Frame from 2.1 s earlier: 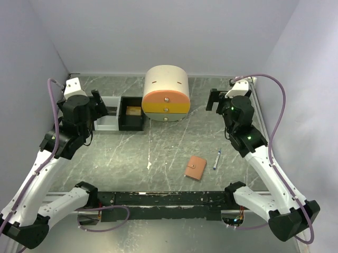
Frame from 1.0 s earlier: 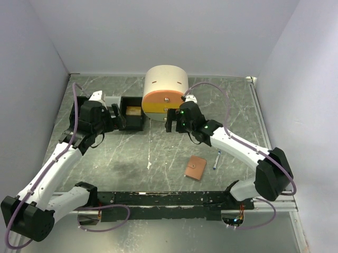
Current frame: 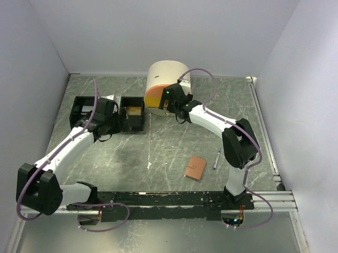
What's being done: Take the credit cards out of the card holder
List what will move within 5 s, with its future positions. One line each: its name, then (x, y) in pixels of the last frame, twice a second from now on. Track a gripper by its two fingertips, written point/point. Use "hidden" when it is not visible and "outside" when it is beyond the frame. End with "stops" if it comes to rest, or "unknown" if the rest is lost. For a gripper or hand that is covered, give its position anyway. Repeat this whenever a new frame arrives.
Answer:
rounded mini drawer cabinet: (168, 88) (174, 85) (175, 84) (175, 84) (175, 84) (174, 79) (172, 77) (170, 74) stops
black and white three-compartment tray: (108, 113) (108, 113) (108, 114) (110, 114) (119, 120) (123, 123) (129, 125) (136, 124) (146, 122) (154, 123) (155, 123)
robot's left gripper: (115, 131)/(131, 127) (115, 123)/(130, 120) (117, 121)/(126, 119) (121, 121)/(125, 121) (131, 128)/(134, 128) (135, 132)/(139, 131) (141, 133)/(144, 133) (148, 133)/(152, 133) (160, 130)/(164, 129) (163, 135)/(175, 133) (165, 133)/(177, 133)
robot's right gripper: (163, 104)/(180, 108) (174, 101)/(191, 104) (177, 109)/(194, 111) (180, 119)/(197, 121) (177, 118)/(193, 120) (163, 103)/(178, 104) (156, 104)/(170, 104) (156, 104)/(171, 104) (192, 102)/(210, 107) (198, 136)/(216, 141) (197, 161)/(210, 167)

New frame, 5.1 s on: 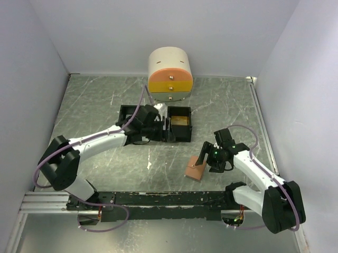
brown leather card holder: (196, 168) (189, 167) (178, 166) (177, 165) stops
robot's left gripper: (164, 139)/(176, 140) (170, 157)/(180, 161) (166, 157)/(176, 161) (167, 156)/(177, 160) (173, 156)/(182, 162) (173, 158)/(180, 163) (170, 161)/(176, 164) (172, 162)/(175, 164) (172, 162)/(174, 163) (171, 162)/(173, 163) (170, 164)/(171, 164)
robot's right gripper: (196, 164)/(209, 170) (190, 168)/(196, 171) (179, 168)/(186, 170) (181, 163)/(187, 166) (182, 162)/(186, 164) (183, 162)/(186, 164) (183, 162)/(186, 164) (182, 162)/(185, 163) (182, 162)/(185, 163) stops

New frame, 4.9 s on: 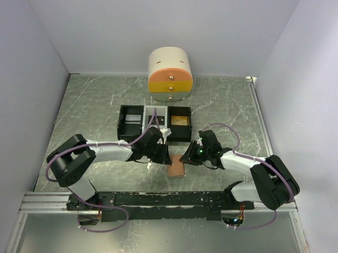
brown leather card holder: (175, 166) (175, 165) (173, 164) (172, 164) (172, 164) (171, 164) (170, 166) (170, 168) (167, 168) (160, 168) (157, 171)
robot's left gripper: (170, 164)/(171, 164) (166, 160)/(176, 163) (162, 162)/(171, 164) (163, 161)/(169, 162) (162, 163)/(162, 163) (162, 163)/(162, 163) (160, 166)/(160, 166) (161, 172)/(161, 172) (161, 170)/(161, 170) (161, 164)/(161, 164) (142, 177)/(142, 177)
robot's right gripper: (181, 160)/(184, 162) (183, 158)/(188, 160) (183, 158)/(188, 160) (183, 158)/(188, 160) (184, 158)/(189, 160) (185, 160)/(192, 162) (182, 160)/(191, 162) (181, 164)/(191, 165) (176, 164)/(187, 164) (171, 159)/(181, 159) (166, 161)/(173, 160)

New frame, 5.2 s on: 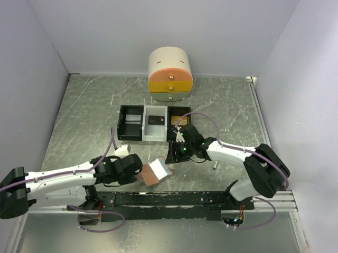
robot's left gripper: (135, 179)/(135, 179) (134, 178)/(134, 178) (135, 173)/(135, 173) (137, 172)/(137, 172) (137, 171)/(137, 171) (136, 171)/(136, 171) (134, 171)/(137, 171) (131, 169)/(142, 167) (134, 170)/(140, 169) (138, 170)/(141, 170) (139, 171)/(141, 170)
robot's right gripper: (165, 163)/(172, 162) (161, 165)/(167, 164) (160, 165)/(166, 165) (159, 161)/(165, 162) (158, 162)/(163, 162) (150, 165)/(154, 165) (141, 168)/(147, 168) (147, 168)/(149, 168) (152, 161)/(155, 161) (161, 162)/(167, 162) (161, 163)/(167, 164)

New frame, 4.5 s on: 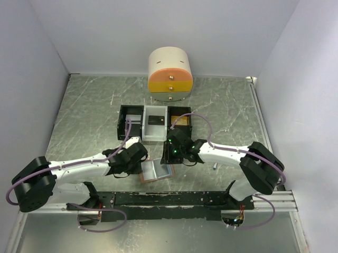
robot's left gripper: (138, 170)/(141, 170) (139, 171)/(141, 170) (140, 171)/(141, 171) (140, 171)/(142, 171) (141, 171)/(143, 170) (142, 169)/(146, 169) (136, 168)/(146, 168) (137, 165)/(148, 165) (147, 161)/(152, 161) (148, 170)/(149, 170) (148, 171)/(149, 171)
robot's right gripper: (161, 163)/(167, 163) (161, 164)/(167, 164) (159, 164)/(164, 164) (156, 163)/(161, 163) (151, 166)/(156, 166) (147, 164)/(154, 165) (151, 154)/(158, 155) (157, 162)/(163, 161) (157, 165)/(161, 165) stops

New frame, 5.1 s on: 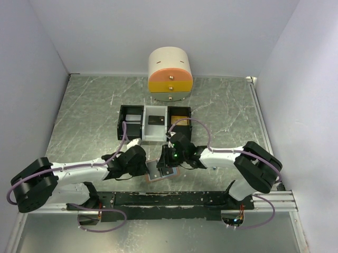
robot's left gripper: (148, 171)/(148, 171) (146, 172)/(146, 172) (145, 172)/(147, 172) (145, 169)/(149, 168) (148, 172)/(149, 172) (148, 173)/(148, 173) (149, 173)/(149, 173) (150, 172)/(150, 172) (148, 171)/(153, 171) (157, 170)/(159, 170) (157, 171)/(157, 171)
robot's right gripper: (157, 166)/(160, 166) (157, 166)/(160, 166) (157, 166)/(159, 166) (158, 167)/(160, 167) (158, 167)/(160, 167) (158, 167)/(160, 167) (159, 168)/(160, 168) (161, 163)/(162, 163) stops

